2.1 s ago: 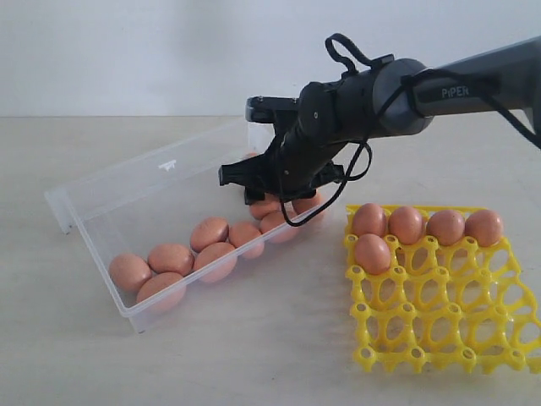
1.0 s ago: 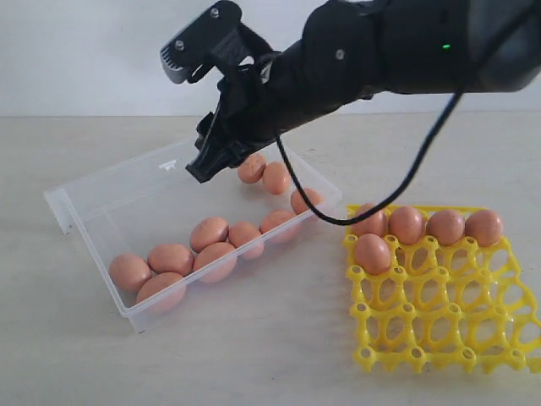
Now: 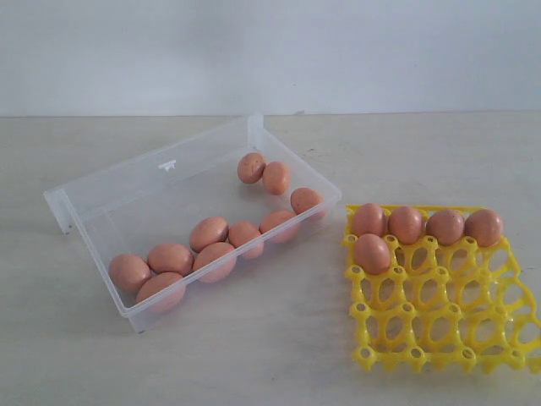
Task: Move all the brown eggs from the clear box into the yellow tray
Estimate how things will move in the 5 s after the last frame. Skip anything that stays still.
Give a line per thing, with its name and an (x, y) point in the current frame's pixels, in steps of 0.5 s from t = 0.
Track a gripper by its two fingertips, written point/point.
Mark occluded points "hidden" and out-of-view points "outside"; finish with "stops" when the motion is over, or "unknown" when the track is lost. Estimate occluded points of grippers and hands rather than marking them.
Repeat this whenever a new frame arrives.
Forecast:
brown egg: hidden (451, 145) (434, 181) (414, 226) (410, 240) (410, 244) (411, 245) (411, 244) (408, 252) (409, 254) (411, 256)
robot's right gripper: outside (451, 96)/(473, 96) (382, 213)/(404, 195) (395, 235)/(418, 214) (399, 234)/(422, 214) (397, 250)/(418, 228) (398, 247)/(419, 225) (400, 245)/(420, 224) (391, 255)/(411, 234) (385, 261)/(413, 231) (384, 126)/(390, 124)

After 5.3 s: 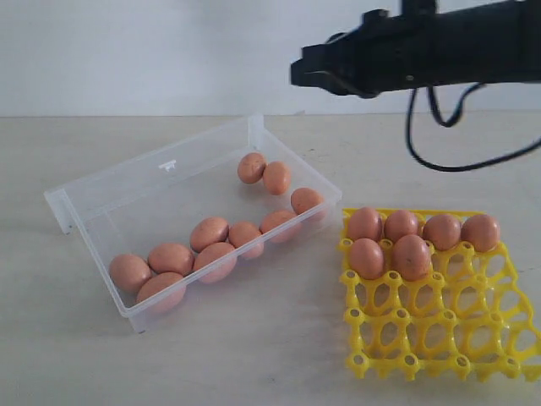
robot's right gripper: (286, 80)/(287, 80) (197, 246)/(203, 237) (182, 190)/(217, 172) (230, 155)/(257, 146) (241, 167)/(276, 156) (230, 172)/(264, 157) (214, 182)/(246, 161) (215, 218)/(246, 198) (193, 221)/(221, 193) (205, 237)/(214, 197) (191, 240)/(202, 201)

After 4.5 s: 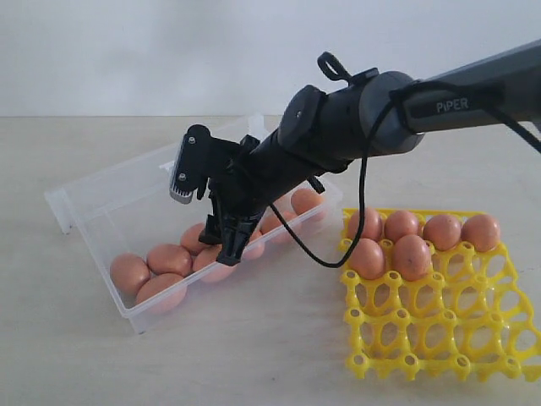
brown egg: (200, 239) (200, 239) (203, 237) (205, 236) hidden hidden hidden hidden hidden (462, 186) (465, 240)
brown egg: (169, 261) (170, 261) (173, 262) (176, 263) (179, 267) stops
robot's right gripper: (205, 238)/(214, 199) (192, 244)/(203, 205) (191, 242)/(209, 206) (194, 245)/(212, 210) (200, 244)/(214, 216) (203, 229)/(217, 205) (208, 134)/(235, 119) (520, 29)/outside outside (436, 148)/(464, 149) (453, 235)/(486, 231)

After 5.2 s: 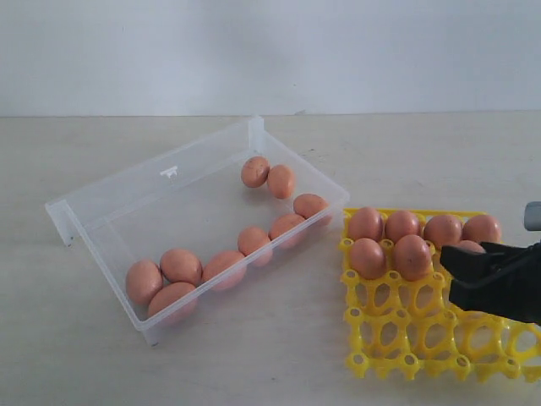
brown egg: (412, 257) (412, 257) (412, 257) (412, 257) (412, 257) (412, 257) (412, 257) (412, 257) (412, 257) hidden (381, 272)
brown egg: (467, 261) (459, 254) (457, 257) (456, 259) hidden (453, 261) (453, 261) (453, 261) (453, 261) (453, 261) (423, 291)
yellow egg tray: (435, 293) (435, 293) (435, 293) (435, 293) (435, 293) (435, 293) (435, 293) (435, 293) (435, 293) (436, 294) (391, 313)
robot's right gripper: (445, 253)/(477, 249) (436, 243)/(466, 239) (437, 249)/(467, 245) (435, 252)/(465, 247) (429, 250)/(469, 245) (432, 204)/(471, 202) (419, 61)/(419, 61) (144, 84)/(144, 84) (230, 179)/(230, 179) (415, 289)/(415, 288) (174, 228)/(174, 228)

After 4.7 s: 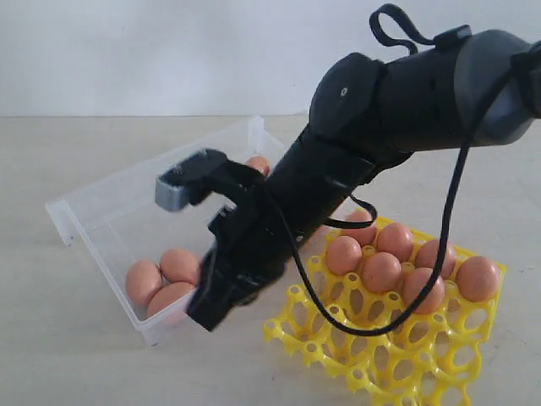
brown egg: (423, 291) (423, 291) (423, 291) (423, 291) (423, 291) (423, 291) (423, 291) (423, 291) (422, 289) (419, 284) (418, 281)
brown egg: (181, 266) (181, 266) hidden hidden hidden hidden (376, 135) (445, 225) (482, 284) (471, 296) (466, 285)
robot's right gripper: (217, 321)/(217, 321) (165, 177)/(166, 176) (142, 234)/(177, 197) (168, 273)/(200, 237) (182, 275)/(204, 251) (172, 186)/(201, 164) (379, 158)/(423, 147) (451, 261)/(492, 254) (471, 286)/(514, 280) (451, 322)/(491, 310) (443, 284)/(485, 273)

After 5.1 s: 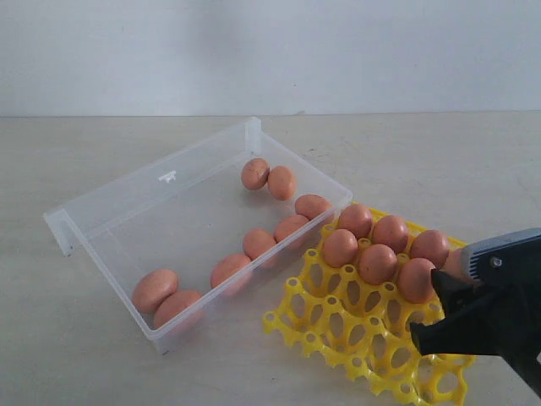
brown egg: (467, 272) (470, 277) (473, 284) (475, 291) (468, 295) (463, 299) (462, 303) (462, 303) hidden (462, 303) (462, 303)
robot's right gripper: (438, 274)/(479, 263) (450, 275)/(493, 267) (435, 286)/(475, 274) (449, 294)/(491, 285) (437, 299)/(478, 286) (428, 303)/(487, 283) (492, 174)/outside (384, 218)/(385, 217) (307, 333)/(307, 333) (191, 169)/(192, 169) (164, 307)/(183, 250)

